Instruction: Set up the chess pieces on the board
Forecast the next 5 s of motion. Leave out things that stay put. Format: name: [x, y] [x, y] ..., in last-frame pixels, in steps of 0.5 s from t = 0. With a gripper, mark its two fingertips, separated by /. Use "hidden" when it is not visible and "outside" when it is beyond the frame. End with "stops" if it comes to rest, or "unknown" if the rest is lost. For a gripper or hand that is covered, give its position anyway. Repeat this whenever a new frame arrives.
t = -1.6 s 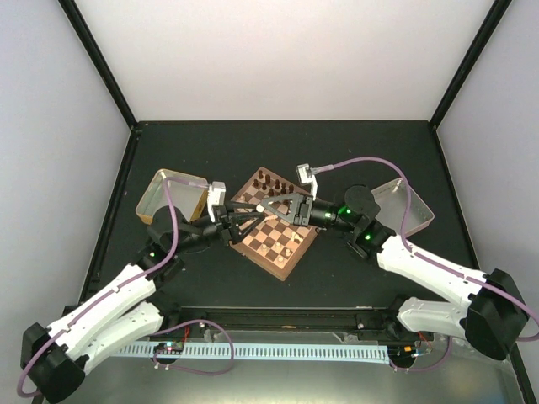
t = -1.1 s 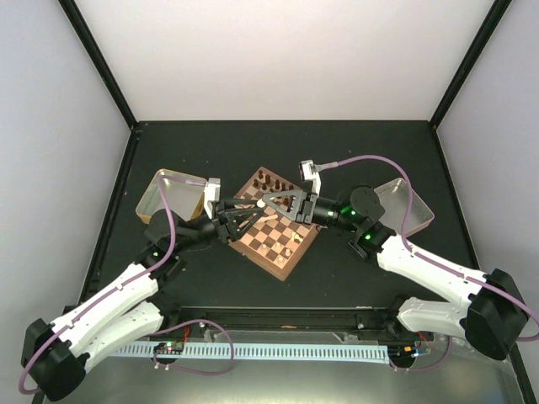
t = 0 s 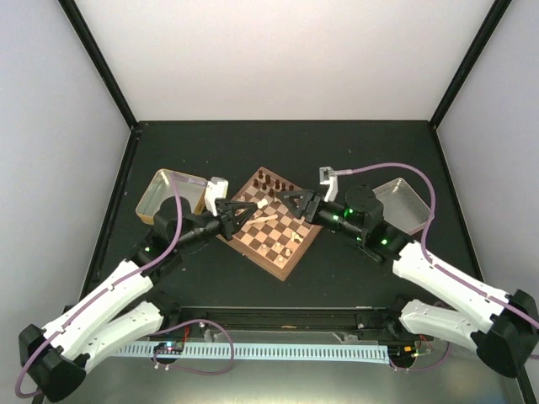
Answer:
white chess piece: [262, 203] hidden hidden hidden hidden hidden [271, 254] stops
white pawn: [295, 237] [295, 237] [295, 237] [295, 237] [295, 237] [295, 237] [295, 237] [295, 237] hidden [285, 233] [279, 223]
robot's left gripper: [255, 205]/[256, 206] [265, 240]/[267, 241] [269, 254]/[271, 255] [269, 253]/[272, 255] [270, 252]/[273, 255] [270, 250]/[278, 256] [255, 210]/[267, 215] [226, 199]/[242, 202] [224, 194]/[241, 197] [224, 198]/[241, 200] [239, 212]/[253, 209]
robot's right gripper: [279, 194]/[289, 197] [316, 203]/[332, 211] [328, 206]/[345, 214] [330, 207]/[347, 215] [331, 208]/[348, 216] [330, 208]/[348, 216] [316, 221]/[332, 224] [294, 232]/[304, 230] [296, 241]/[302, 239] [295, 235]/[297, 234] [281, 224]/[283, 223]

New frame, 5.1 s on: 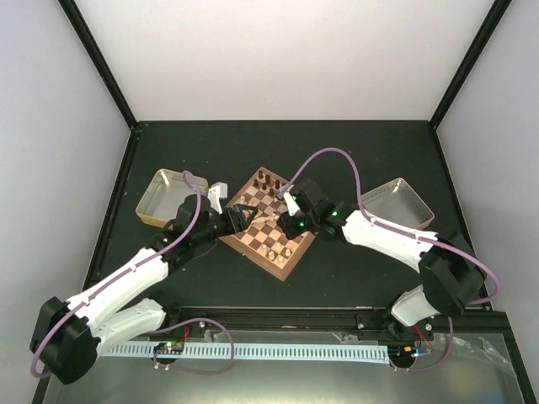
white pawn: [277, 219] [269, 214] [261, 209] [258, 204] [256, 200] [253, 210] hidden hidden hidden hidden hidden
white pawn: hidden hidden [259, 206] [261, 205] [264, 204] [292, 206] [300, 207] [303, 209] stops
robot's left gripper: [243, 214]/[257, 210] [255, 215]/[265, 204] [256, 209]/[261, 202] [254, 201]/[256, 198] [252, 201]/[253, 200] [246, 213]/[249, 213] [246, 238]/[249, 239] [246, 241]/[255, 244] [248, 242]/[253, 244] [254, 235]/[257, 236] [265, 232]/[268, 233]
robot's right gripper: [278, 223]/[280, 222] [266, 219]/[267, 218] [261, 215]/[262, 214] [257, 210]/[259, 209] [263, 209]/[264, 209] [293, 211]/[295, 211] [301, 212]/[303, 211] [303, 214]/[306, 213] stops

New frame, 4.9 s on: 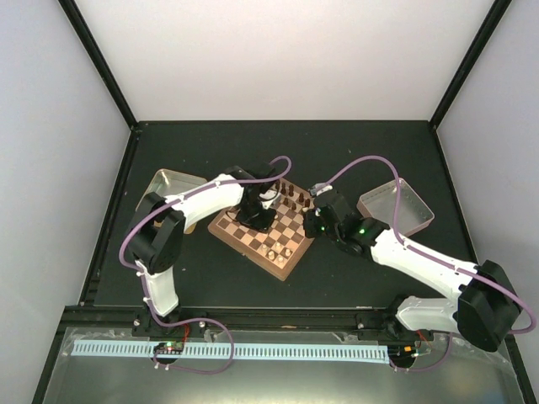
white pawn: [305, 210] [305, 209] [306, 209] [304, 209] [292, 213] [274, 216] [266, 214] hidden hidden hidden hidden
robot's left gripper: [263, 231]/[266, 232] [267, 236]/[270, 237] [266, 239]/[271, 241] [267, 237]/[275, 241] [263, 219]/[273, 222] [261, 205]/[273, 203] [270, 208]/[275, 206] [270, 208]/[272, 207] [269, 195]/[270, 193] [266, 195]/[266, 192] [264, 193]/[264, 190]
robot's right gripper: [305, 215]/[307, 215] [306, 214]/[308, 214] [306, 214]/[308, 214] [306, 214]/[308, 213] [293, 217]/[295, 216] [271, 221]/[272, 220] [268, 215]/[269, 214] [267, 214]/[273, 210] [270, 200]/[274, 200] [267, 197]/[268, 198] [263, 198]/[265, 199]

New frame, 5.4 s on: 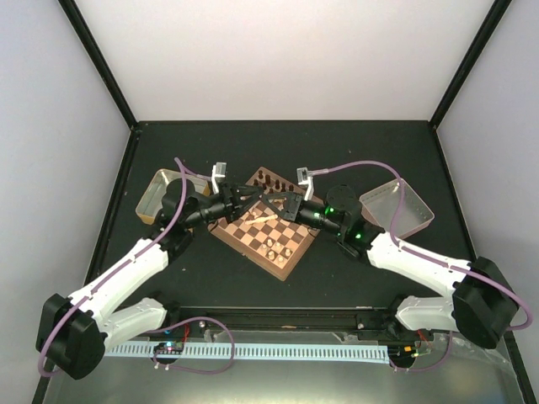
white pawn: hidden [259, 201] hidden hidden hidden [260, 237] stops
robot's left gripper: [263, 194]/[263, 191] [234, 209]/[244, 200] [198, 219]/[218, 213] [181, 222]/[203, 214] [171, 219]/[194, 210] [171, 219]/[194, 210] [171, 219]/[194, 210] [171, 219]/[194, 210] [208, 224]/[226, 221] [220, 227]/[233, 223] [204, 216]/[220, 212]
robot's right gripper: [262, 198]/[263, 199] [263, 204]/[265, 204] [265, 221]/[267, 220] [266, 235]/[268, 234] [266, 236]/[267, 235] [262, 238]/[266, 235] [261, 237]/[263, 236] [256, 237]/[263, 233] [266, 207]/[276, 203] [260, 214]/[268, 207] [258, 217]/[265, 207]

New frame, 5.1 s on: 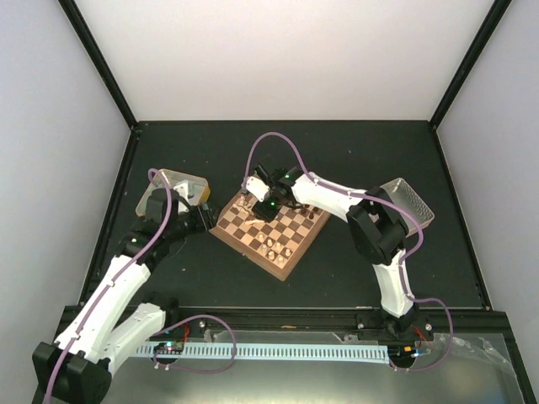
tall white chess piece: [257, 221] [257, 221] [257, 219] [257, 217] [256, 214] [254, 213] [258, 212] [276, 210] [291, 214] [298, 219] [295, 220]
robot's left gripper: [203, 213]/[220, 208] [204, 214]/[221, 210] [206, 215]/[223, 211] [219, 223]/[233, 216] [239, 218]/[248, 209] [245, 209]/[249, 205] [243, 207]/[245, 205] [249, 199]/[252, 199] [257, 210]/[260, 210] [254, 210]/[266, 210] [255, 206]/[270, 207]
robot's right gripper: [257, 217]/[264, 206] [260, 227]/[265, 217] [265, 224]/[267, 219] [270, 229]/[271, 225] [262, 218]/[263, 214] [260, 218]/[261, 214] [264, 219]/[265, 216] [271, 207]/[273, 204] [297, 212]/[301, 211] [298, 214]/[301, 213] [291, 212]/[293, 214]

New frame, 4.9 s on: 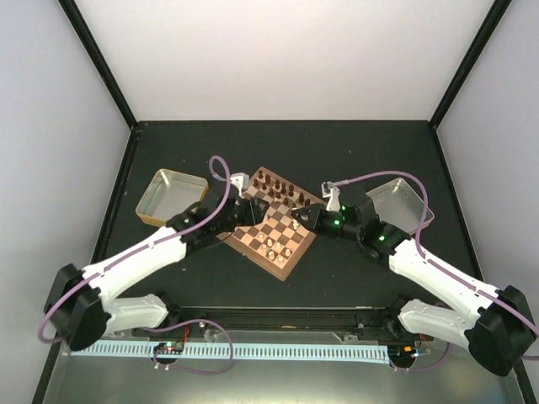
tall white chess piece: [296, 222] [293, 212] [289, 215] [288, 217] [287, 219] [286, 217] [286, 217] [283, 217] [270, 225] hidden hidden
robot's left gripper: [254, 206]/[268, 205] [261, 209]/[277, 221] [278, 215]/[289, 227] [287, 205]/[295, 213] [289, 206]/[290, 207] [282, 209]/[291, 216] [284, 217]/[291, 223] [283, 219]/[286, 221] [267, 230]/[271, 233] [239, 238]/[244, 239] [246, 242]/[251, 243]
robot's right gripper: [293, 214]/[295, 215] [293, 204]/[294, 207] [290, 208]/[290, 212] [288, 209]/[288, 212] [289, 210]/[289, 214] [288, 211]/[288, 215] [286, 211]/[287, 215] [287, 212]/[287, 215] [300, 204]/[306, 219] [329, 203]/[341, 214] [332, 211]/[346, 221]

